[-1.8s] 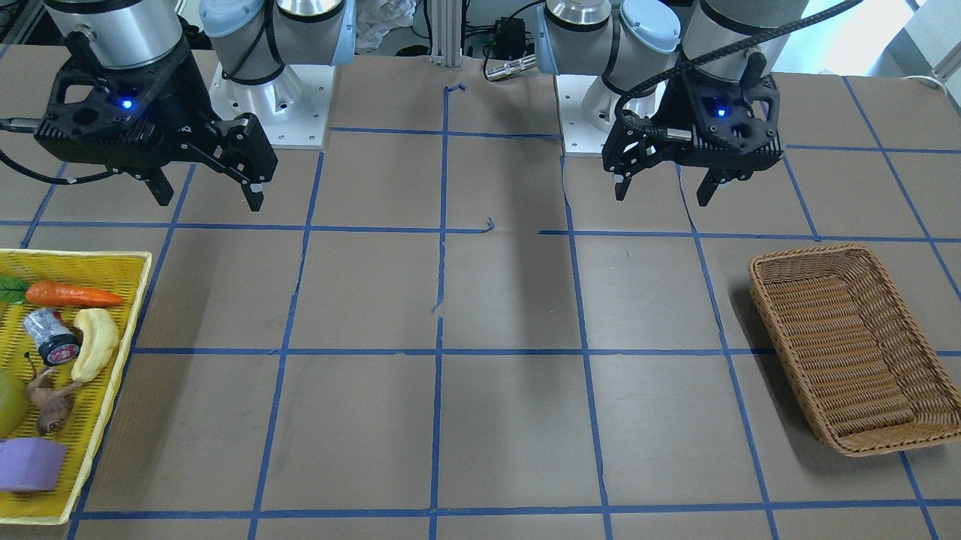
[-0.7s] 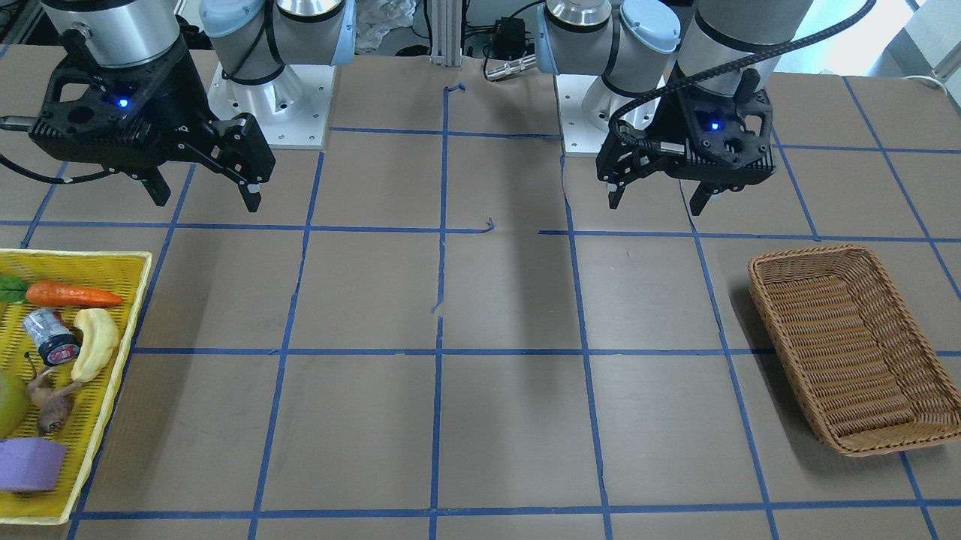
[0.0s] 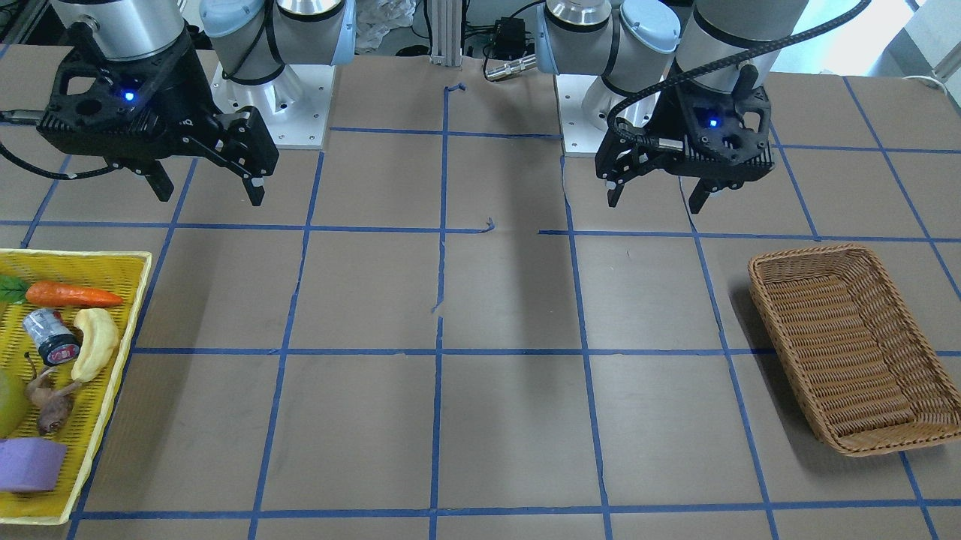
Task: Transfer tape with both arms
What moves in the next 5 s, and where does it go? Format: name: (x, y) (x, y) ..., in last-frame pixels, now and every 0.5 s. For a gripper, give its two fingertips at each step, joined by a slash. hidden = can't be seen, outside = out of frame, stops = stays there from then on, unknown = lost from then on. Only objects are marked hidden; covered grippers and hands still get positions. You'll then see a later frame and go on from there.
yellow tape roll: (5, 405) (5, 405) (5, 405) (5, 405) (5, 405) (5, 405) (4, 405) (4, 406) (3, 406) (8, 411) (22, 422)
robot's right gripper: (257, 200)/(173, 196) (257, 199)/(173, 195) (257, 198)/(173, 194) (253, 200)/(168, 196) (185, 228)/(101, 228) (44, 271)/outside (6, 330)/outside (19, 359)/outside (27, 372)/outside (8, 382)/outside (13, 391)/outside

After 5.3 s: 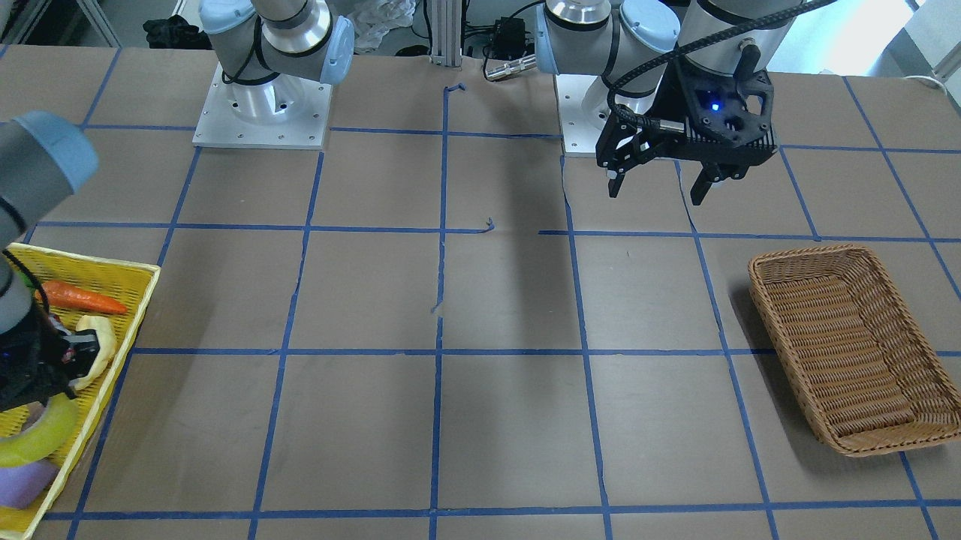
yellow tape roll: (30, 429) (197, 397) (363, 365) (411, 345) (421, 328) (432, 312) (435, 307) (435, 307) (435, 307) (435, 307) (486, 312)
robot's left gripper: (690, 200)/(615, 193) (695, 198)/(620, 191) (700, 195)/(624, 189) (701, 194)/(624, 188) (700, 194)/(624, 187) (700, 190)/(624, 183) (691, 200)/(615, 193) (577, 258)/(511, 252) (496, 285)/(440, 278) (483, 287)/(433, 279) (469, 294)/(446, 291)
robot's right gripper: (73, 395)/(53, 401) (273, 387)/(256, 389) (418, 356)/(404, 356) (476, 308)/(463, 308) (471, 293)/(453, 293) (469, 289)/(412, 290) (352, 248)/(277, 249) (251, 212)/(163, 219) (248, 212)/(160, 220) (250, 208)/(162, 216) (247, 210)/(159, 212)

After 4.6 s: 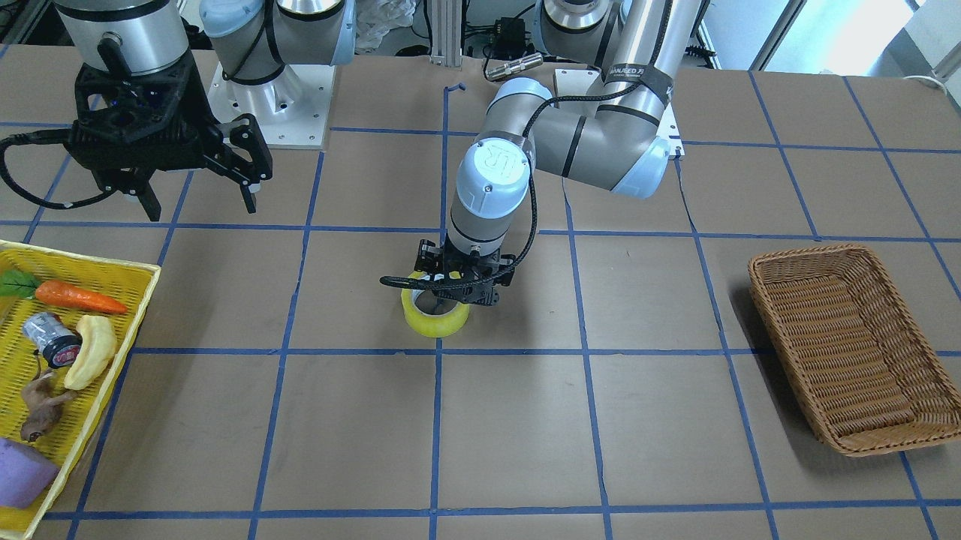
yellow tape roll: (435, 307) (500, 313) (564, 319) (628, 325) (775, 308) (814, 315) (827, 328) (840, 340) stops
robot's left gripper: (480, 289)/(436, 282) (464, 295)/(450, 293) (495, 312)/(482, 311) (653, 324)/(639, 323) (818, 312)/(804, 311) (895, 305)/(881, 303) (882, 333)/(870, 331) (893, 341)/(860, 336) (905, 335)/(845, 320) (837, 316)/(768, 301) (725, 260)/(652, 255)
robot's right gripper: (249, 209)/(160, 216) (247, 209)/(160, 210) (268, 197)/(186, 200) (273, 192)/(192, 196) stops

